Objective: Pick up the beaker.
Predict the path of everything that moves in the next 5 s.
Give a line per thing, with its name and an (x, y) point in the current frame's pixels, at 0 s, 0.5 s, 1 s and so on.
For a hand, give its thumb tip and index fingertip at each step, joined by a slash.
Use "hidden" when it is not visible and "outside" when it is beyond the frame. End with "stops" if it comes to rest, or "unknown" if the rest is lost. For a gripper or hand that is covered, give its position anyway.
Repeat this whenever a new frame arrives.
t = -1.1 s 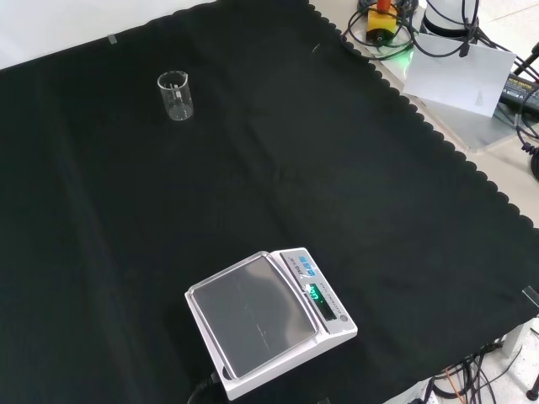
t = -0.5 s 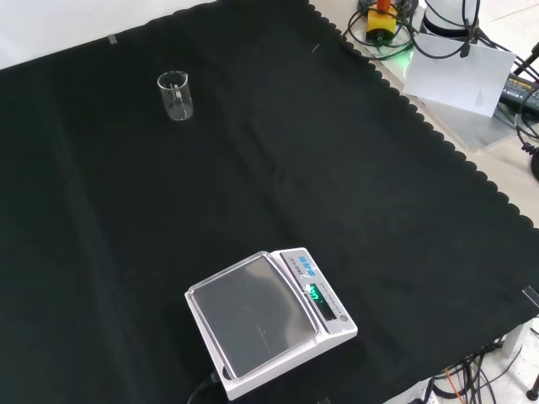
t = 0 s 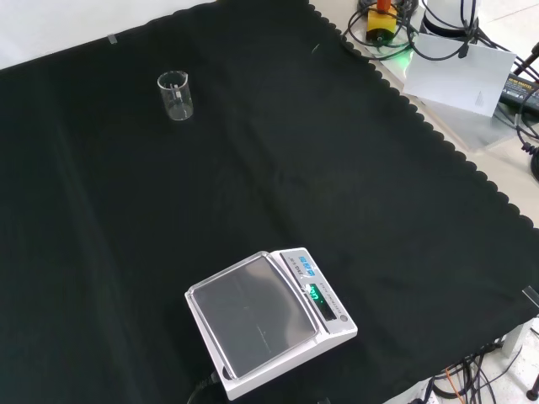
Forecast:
five-fingered robot hand: outside outside outside (227, 49)/(157, 16) (213, 70)/(145, 42) (202, 86)/(137, 62) (197, 94)/(133, 73) (193, 101)/(130, 84) (193, 107)/(134, 91) (193, 108)/(146, 92) (191, 108)/(146, 91)

